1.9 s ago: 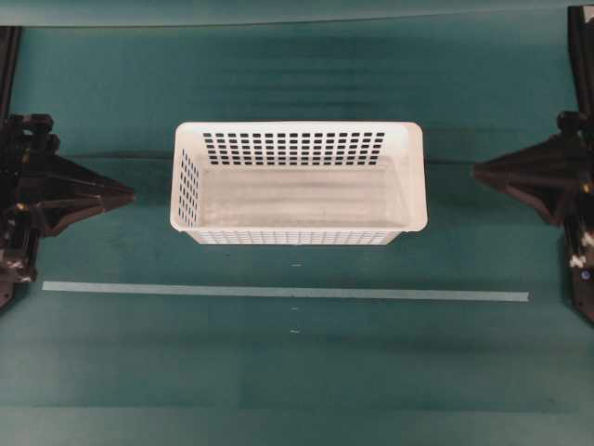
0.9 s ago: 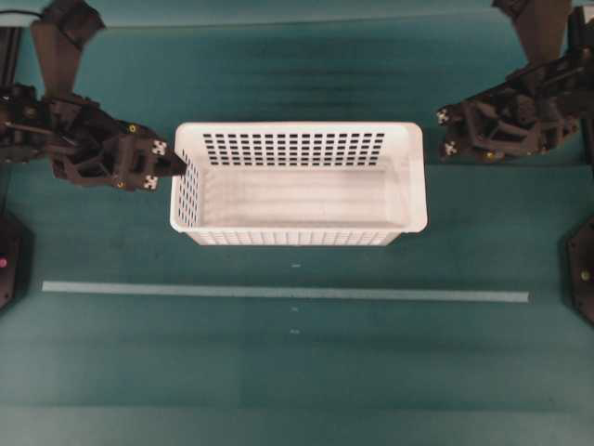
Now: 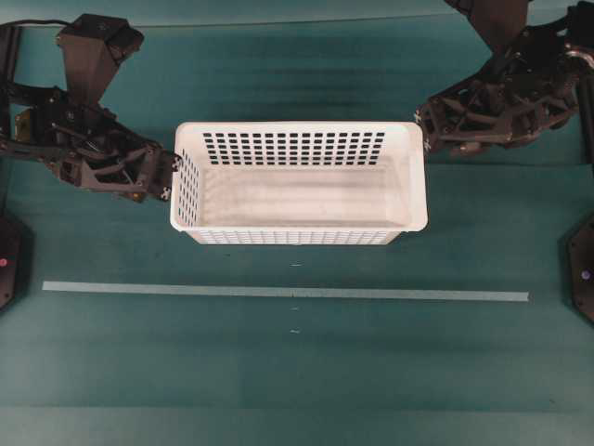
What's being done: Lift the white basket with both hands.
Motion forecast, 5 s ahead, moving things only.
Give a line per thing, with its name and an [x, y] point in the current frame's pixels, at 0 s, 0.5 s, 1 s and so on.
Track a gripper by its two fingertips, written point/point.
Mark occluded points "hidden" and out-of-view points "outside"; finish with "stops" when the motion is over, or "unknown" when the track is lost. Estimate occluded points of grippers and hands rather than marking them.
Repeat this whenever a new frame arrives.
white perforated basket: [298, 183] [298, 183] [298, 183] [298, 183] [298, 183] [298, 184] [297, 183] [296, 177] [298, 177] [299, 194] [299, 221]
robot's left gripper: [164, 174]/[185, 181] [155, 168]/[208, 183] [167, 168]/[221, 179] [183, 181]/[236, 192] [181, 192]/[233, 197] [193, 193]/[222, 195] [207, 192]/[217, 193] [200, 184]/[210, 184] [201, 183]/[211, 183] [203, 206]/[213, 206] [204, 235]/[214, 236]
robot's right gripper: [442, 148]/[464, 143] [392, 146]/[454, 143] [381, 164]/[441, 163] [377, 181]/[434, 181] [372, 185]/[429, 187] [385, 186]/[416, 188] [392, 188]/[402, 189] [393, 181]/[403, 182] [396, 182]/[406, 183] [396, 198]/[406, 199] [394, 232]/[404, 232]

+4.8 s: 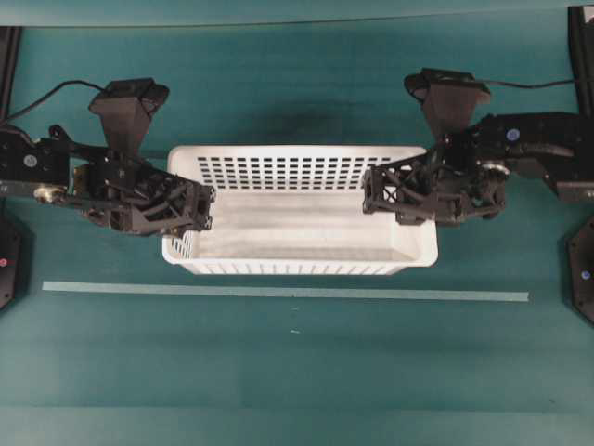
white perforated basket: [299, 210] [299, 237] [299, 265] [298, 268] [297, 272] stops
robot's left gripper: [204, 222]/[214, 222] [202, 259]/[212, 260] [202, 276]/[212, 278] [202, 280]/[212, 282] [202, 283]/[212, 285] [200, 285]/[210, 287] [195, 283]/[212, 288] [175, 276]/[224, 290] [148, 258]/[189, 271] [103, 219]/[109, 255] [86, 185]/[67, 254]
robot's right gripper: [394, 217]/[404, 217] [393, 251]/[404, 251] [395, 272]/[405, 272] [390, 278]/[400, 277] [390, 280]/[400, 280] [391, 284]/[401, 283] [390, 284]/[401, 283] [366, 288]/[425, 284] [387, 261]/[443, 249] [376, 247]/[390, 201] [410, 254]/[406, 176]

